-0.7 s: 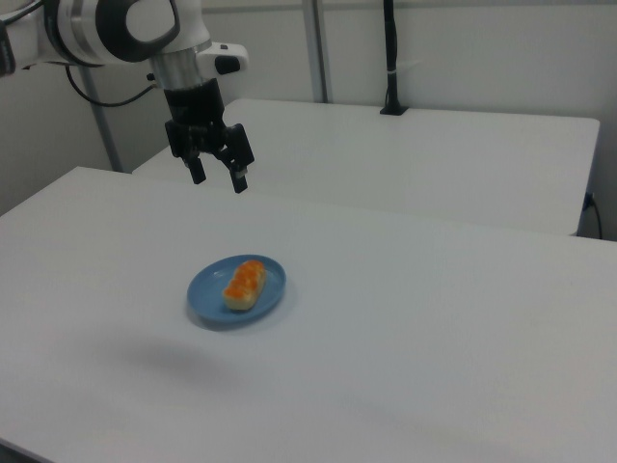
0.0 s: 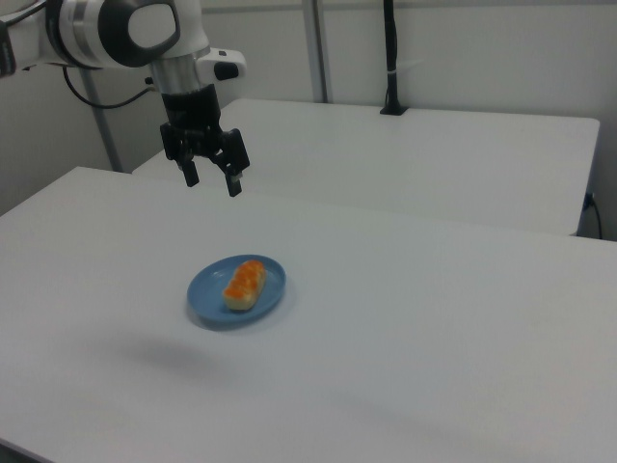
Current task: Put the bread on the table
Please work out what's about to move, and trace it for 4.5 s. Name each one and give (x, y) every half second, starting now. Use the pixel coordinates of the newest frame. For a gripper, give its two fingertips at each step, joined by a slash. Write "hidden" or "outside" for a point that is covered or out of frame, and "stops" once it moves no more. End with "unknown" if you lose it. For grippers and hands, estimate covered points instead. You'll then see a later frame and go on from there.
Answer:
bread roll with orange top: (245, 285) (245, 285) (245, 285) (243, 285) (242, 285) (276, 292) (311, 299) (339, 305) stops
gripper: (235, 194)/(196, 186) (232, 212)/(193, 204) (243, 250)/(206, 243) (265, 288)/(229, 281) (255, 289)/(230, 285) (264, 272)/(252, 271) (328, 289)/(314, 287) (357, 303)/(324, 300) (305, 242)/(269, 237) (223, 197)/(186, 192)

